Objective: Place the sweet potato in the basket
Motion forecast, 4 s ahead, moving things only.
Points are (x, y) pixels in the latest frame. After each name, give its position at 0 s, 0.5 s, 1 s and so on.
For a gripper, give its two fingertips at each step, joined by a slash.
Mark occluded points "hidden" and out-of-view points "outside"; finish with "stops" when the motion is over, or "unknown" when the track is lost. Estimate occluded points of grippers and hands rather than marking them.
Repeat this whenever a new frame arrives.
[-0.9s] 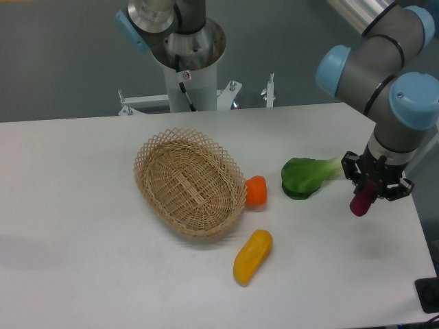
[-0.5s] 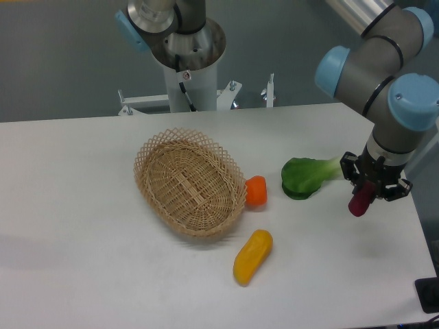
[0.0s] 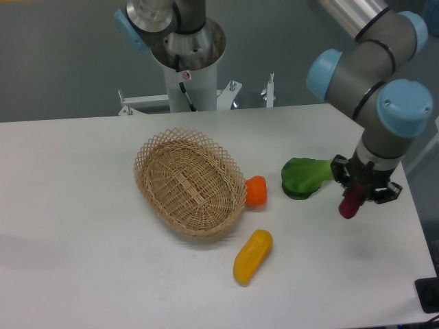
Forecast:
purple sweet potato: (355, 199) (300, 195) (246, 189) (205, 171) (192, 170) stops
gripper: (360, 199)/(353, 196) (310, 200)/(305, 196) (249, 193)/(245, 188) (204, 171)/(200, 165) (189, 176)/(169, 148) (204, 180)/(182, 153) (260, 187)/(231, 164) (324, 201)/(290, 178) (372, 210)/(336, 187)

